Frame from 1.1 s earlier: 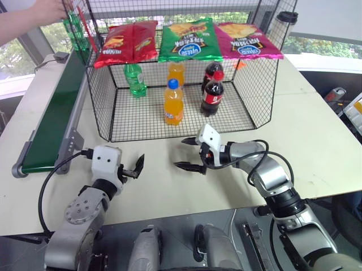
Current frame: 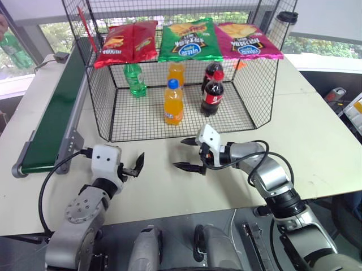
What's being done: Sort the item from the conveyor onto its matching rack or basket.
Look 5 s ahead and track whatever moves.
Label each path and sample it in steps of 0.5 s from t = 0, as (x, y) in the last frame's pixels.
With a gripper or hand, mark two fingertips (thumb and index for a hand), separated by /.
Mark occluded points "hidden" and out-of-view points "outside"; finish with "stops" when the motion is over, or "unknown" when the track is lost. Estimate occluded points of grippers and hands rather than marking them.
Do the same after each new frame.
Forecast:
green soda bottle with yellow cap: (15, 50) (59, 31) (67, 39) (60, 52) (52, 68) (44, 88) (29, 113) (15, 135) (23, 132) (72, 120) (113, 115)
left gripper: (106, 149)/(144, 152) (106, 149)/(144, 152) (106, 148)/(144, 151) (64, 145)/(107, 143) (18, 145)/(63, 140) (17, 151)/(61, 147) (15, 149)/(58, 145) (10, 144)/(46, 139) (15, 139)/(47, 134) (63, 127)/(95, 126) (103, 121)/(130, 122)
right gripper: (173, 164)/(180, 142) (173, 164)/(180, 142) (172, 165)/(179, 143) (174, 172)/(177, 143) (167, 169)/(169, 138) (167, 169)/(169, 137) (167, 167)/(169, 136) (167, 168)/(171, 137) (168, 165)/(173, 136) (175, 158)/(182, 132) (182, 158)/(190, 135)
human hand: (2, 38)/(7, 29) (46, 15)/(51, 7) (50, 20)/(61, 2) outside outside outside outside outside outside outside outside

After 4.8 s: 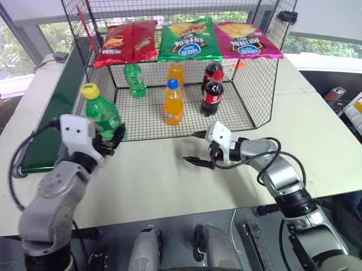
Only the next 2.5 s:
green soda bottle with yellow cap: (105, 116) (125, 113) (131, 110) (133, 108) stops
left gripper: (94, 122)/(124, 123) (116, 121)/(140, 121) (122, 115)/(143, 115) (119, 111)/(147, 111) (111, 115)/(143, 114) (106, 124)/(140, 124)

